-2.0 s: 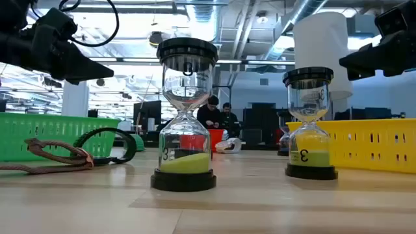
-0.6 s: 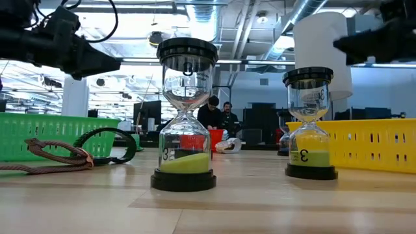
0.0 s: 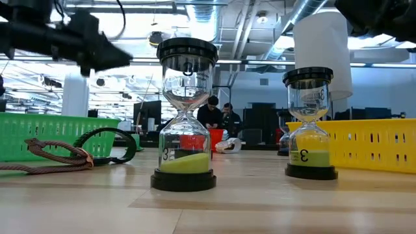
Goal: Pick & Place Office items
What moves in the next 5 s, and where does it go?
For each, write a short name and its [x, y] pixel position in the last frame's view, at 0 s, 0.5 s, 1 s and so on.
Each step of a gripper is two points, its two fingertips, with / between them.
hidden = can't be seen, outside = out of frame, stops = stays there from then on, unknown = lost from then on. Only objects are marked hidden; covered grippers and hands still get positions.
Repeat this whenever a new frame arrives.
green tape dispenser: [134, 143] [134, 143] [134, 143] [134, 143] [134, 143] [134, 143] [138, 119] [139, 72] [115, 58] [78, 72] [74, 90]
robot's left gripper: [131, 69]/[134, 65] [124, 128]/[131, 123] [125, 137]/[133, 131] [129, 138]/[136, 131] [138, 146]/[145, 140] [143, 142]/[144, 141] [157, 119]/[157, 119] [160, 51]/[160, 51] [117, 3]/[116, 2] [85, 62]/[85, 62] [84, 100]/[84, 100]

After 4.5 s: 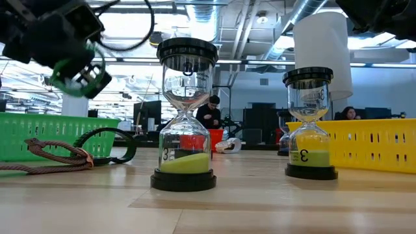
green tape dispenser: [78, 72] [74, 90] [70, 109] hidden hidden hidden hidden hidden hidden hidden hidden
robot's left gripper: [85, 62]/[85, 62] [84, 100]/[84, 100] [87, 106]/[87, 106] [72, 146]/[71, 145] [73, 146]/[72, 143] [92, 110]/[91, 104] [140, 48]/[140, 39] [145, 34]/[144, 26] [146, 38]/[145, 31] [171, 70]/[169, 68] [198, 94]/[191, 89]
robot's right gripper: outside outside outside outside outside outside outside [272, 32]/[274, 34] [249, 62]/[255, 62] [247, 68]/[252, 66] [248, 71]/[253, 69]

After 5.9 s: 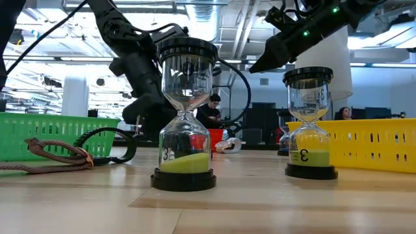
robot's left gripper: [192, 155]/[183, 158] [191, 155]/[185, 157] [192, 151]/[187, 154] [197, 88]/[196, 88] [197, 106]/[199, 108] [194, 121]/[197, 122] [195, 123]/[199, 125] [199, 108]/[203, 110] [191, 73]/[194, 72] [168, 80]/[170, 78] [156, 95]/[156, 94]
robot's right gripper: [249, 72]/[254, 70] [249, 72]/[254, 70] [249, 72]/[254, 70] [249, 72]/[254, 70] [247, 67]/[252, 66] [247, 68]/[252, 67] [246, 67]/[251, 66] [246, 67]/[251, 66] [250, 75]/[256, 75] [255, 86]/[263, 86] [261, 91]/[271, 93]

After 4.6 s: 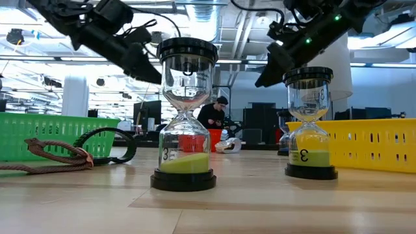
robot's left gripper: [164, 84]/[165, 82] [157, 94]/[157, 93] [161, 88]/[161, 86] [162, 86]/[162, 85] [164, 82]/[165, 80] [164, 81]/[165, 79] stops
robot's right gripper: [256, 87]/[264, 88] [264, 94]/[274, 96] [269, 98]/[280, 99] [270, 101]/[282, 103] [273, 122]/[284, 120] [273, 123]/[286, 123] [272, 123]/[287, 124] [272, 132]/[286, 132] [269, 134]/[283, 133] [268, 132]/[281, 131] [270, 132]/[279, 131]

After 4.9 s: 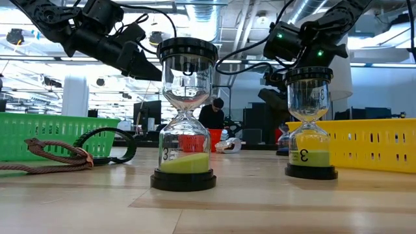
robot's left gripper: [165, 79]/[166, 77] [165, 79]/[166, 77] [165, 79]/[166, 77] [165, 79]/[166, 77] [167, 75]/[168, 73] [170, 72]/[170, 64] [173, 61]/[172, 53] stops

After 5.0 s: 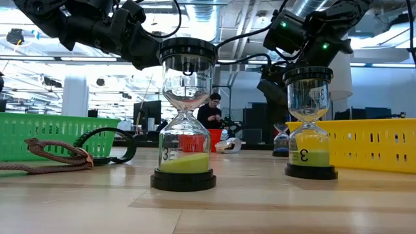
hourglass with blue sand: [282, 133] [272, 121] [275, 90] [310, 88] [332, 98] [326, 114] [323, 122] [326, 126] stops
robot's right gripper: [264, 129]/[272, 129] [254, 116]/[262, 117] [255, 84]/[260, 87] [287, 74]/[290, 79] [308, 92]/[314, 93] [303, 105]/[311, 106] [299, 116]/[308, 116] [300, 109]/[310, 108] [274, 65]/[280, 71] [266, 50]/[272, 60] [268, 48]/[273, 62]

